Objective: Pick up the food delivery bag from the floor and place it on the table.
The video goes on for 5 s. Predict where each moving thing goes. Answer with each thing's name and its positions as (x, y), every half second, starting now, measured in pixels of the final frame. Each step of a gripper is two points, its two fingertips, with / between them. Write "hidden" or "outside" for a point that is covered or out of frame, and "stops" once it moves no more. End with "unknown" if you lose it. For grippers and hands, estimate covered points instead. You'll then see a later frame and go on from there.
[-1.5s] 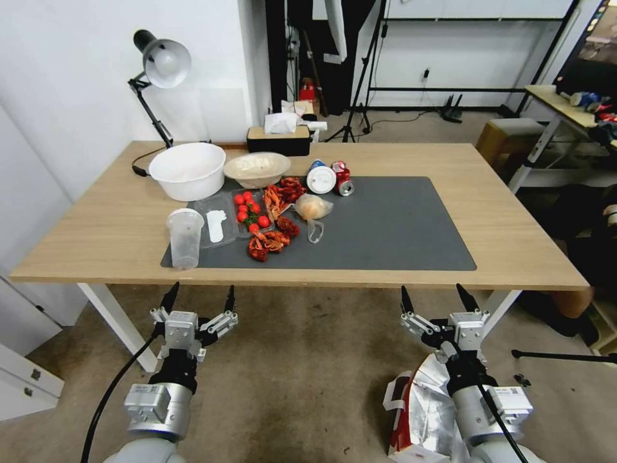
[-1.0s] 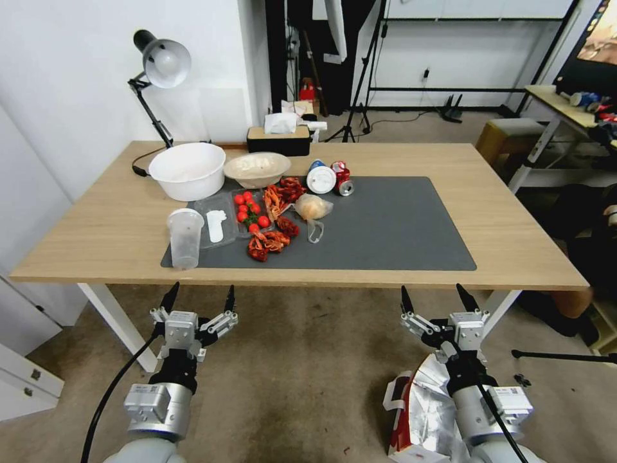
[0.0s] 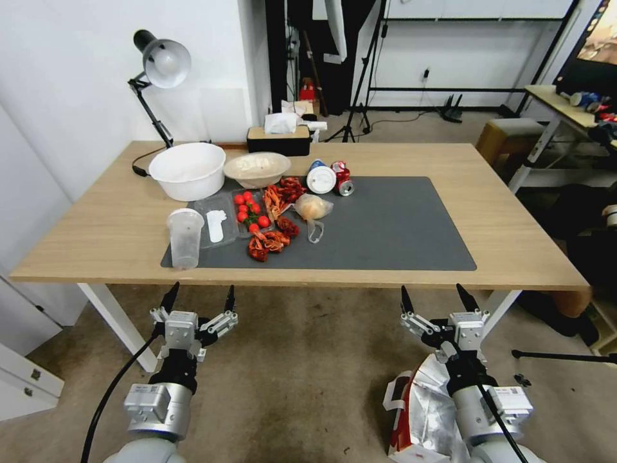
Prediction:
red and white delivery bag: (440, 418) (442, 417) (444, 416) (447, 415) (449, 414) (451, 413) (453, 411) (456, 410) (459, 408) (461, 406) (464, 405)
robot's left gripper: (181, 283)/(233, 286) (187, 256)/(236, 257) (201, 264)/(247, 266) (201, 277)/(247, 280) (201, 286)/(248, 288) (203, 288)/(250, 291) (205, 291)/(251, 294) (208, 294)/(254, 297) (210, 295)/(256, 299) (214, 296)/(259, 300) (215, 298)/(261, 302)
robot's right gripper: (457, 285)/(404, 288) (512, 304)/(458, 297) (499, 276)/(448, 274) (494, 270)/(442, 270) (486, 273)/(435, 276) stops

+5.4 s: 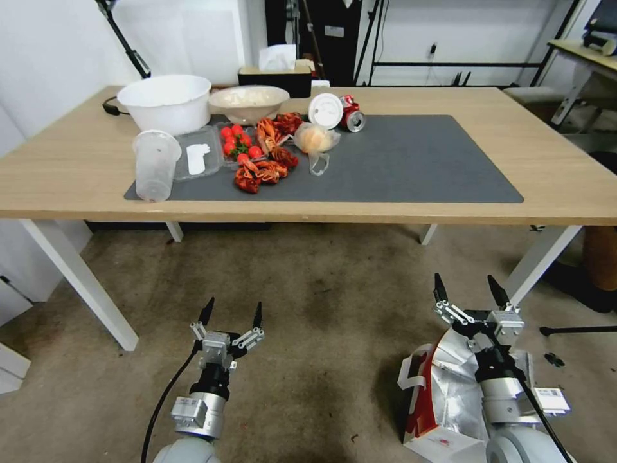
red and white delivery bag: (467, 403) (469, 402) (473, 401) (476, 399) (481, 397) (486, 395) (491, 392) (496, 389) stops
robot's left gripper: (216, 298)/(261, 303) (217, 297)/(262, 302) (213, 291)/(258, 296) (206, 283)/(252, 287) (206, 283)/(251, 287) (208, 285)/(253, 288) (209, 286)/(254, 289) (210, 286)/(255, 290) stops
robot's right gripper: (489, 277)/(438, 275) (490, 277)/(439, 275) (488, 277)/(438, 275) (485, 274)/(435, 273) (484, 274)/(434, 273) (486, 274)/(436, 273) (485, 275)/(435, 275) (487, 275)/(437, 274) (495, 277)/(444, 274) (540, 290)/(484, 282) (582, 317)/(522, 307)

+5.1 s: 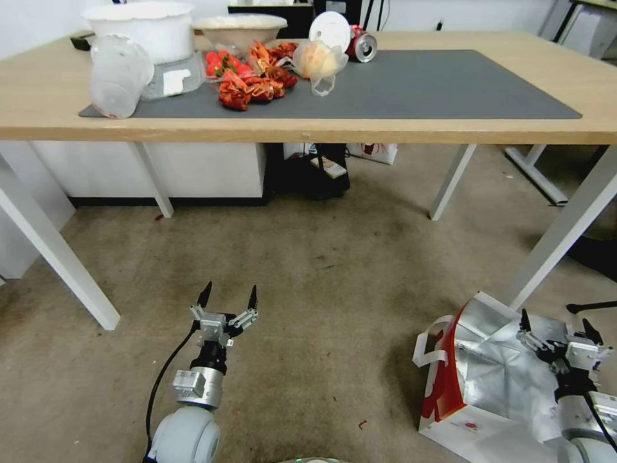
red and white delivery bag: (498, 387) (499, 387) (499, 387) (499, 387) (499, 387) (499, 385) (469, 373) (445, 363) (434, 364) (428, 372) (424, 380)
robot's left gripper: (213, 282)/(256, 286) (213, 281)/(255, 284) (209, 279)/(251, 281) (205, 279)/(248, 281) (202, 280)/(244, 281) (202, 280)/(244, 281) (203, 278)/(246, 280) (205, 270)/(248, 272) (197, 265)/(241, 267) stops
robot's right gripper: (584, 320)/(525, 310) (587, 329)/(530, 319) (585, 333)/(528, 322) (591, 337)/(534, 326) (574, 338)/(544, 332) (558, 335)/(556, 334) (516, 307)/(515, 307) (467, 264)/(467, 264) (437, 251)/(437, 251) (428, 259)/(428, 259) (430, 271)/(430, 271)

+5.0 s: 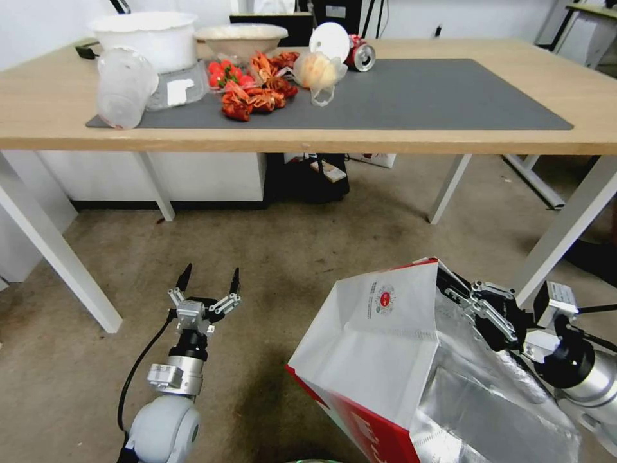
red and white delivery bag: (424, 380) (431, 385) stops
robot's left gripper: (193, 264)/(238, 269) (192, 272)/(238, 276) (189, 281)/(236, 285) (183, 278)/(231, 283) (178, 278)/(227, 283) (178, 278)/(228, 283) (182, 277)/(231, 283) (181, 275)/(230, 281) (176, 275)/(226, 281) stops
robot's right gripper: (430, 271)/(430, 271) (435, 274)/(435, 275) (440, 279)/(440, 279) (447, 279)/(447, 280) (448, 278)/(448, 278) (452, 276)/(452, 276) (453, 273)/(453, 273) (450, 270)/(450, 270) (450, 273)/(450, 274) stops

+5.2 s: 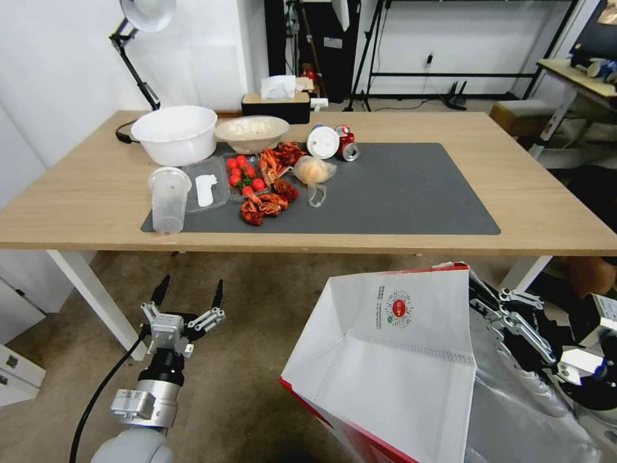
red and white delivery bag: (435, 388) (436, 391) (434, 393) (431, 396) (430, 395) (433, 379) (449, 310) (464, 241) (462, 206) (455, 180) (446, 162)
robot's left gripper: (171, 275)/(222, 280) (170, 277)/(221, 282) (171, 277)/(222, 282) (172, 277)/(222, 282) (170, 275)/(221, 280) (168, 274)/(220, 279) (167, 275)/(219, 279) (173, 276)/(225, 281) (184, 282)/(235, 287) (185, 286)/(238, 291) (188, 287)/(241, 292)
robot's right gripper: (452, 276)/(452, 277) (454, 280)/(454, 281) (451, 284)/(451, 285) (451, 285)/(451, 285) (449, 286)/(448, 286) (455, 265)/(455, 265) (515, 139)/(515, 139) (560, 91)/(560, 91) (588, 71)/(588, 71) (554, 90)/(554, 90) (552, 100)/(545, 94)

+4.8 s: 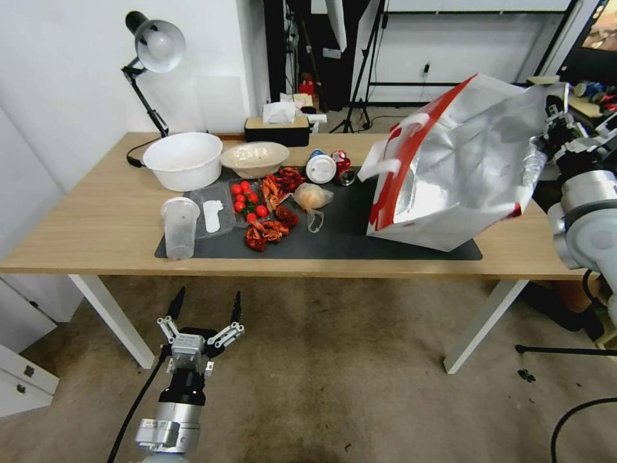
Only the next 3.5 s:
red and white delivery bag: (450, 164) (441, 160) stops
robot's left gripper: (187, 287)/(240, 292) (187, 287)/(240, 293) (185, 286)/(238, 291) (179, 287)/(231, 290) (176, 290)/(228, 293) (177, 294)/(228, 298) stops
robot's right gripper: (554, 98)/(553, 97) (543, 103)/(527, 91) (555, 115)/(519, 101) (538, 148)/(489, 144) (513, 215)/(460, 214) (495, 280)/(445, 278) (482, 308)/(436, 306) (483, 307)/(436, 306)

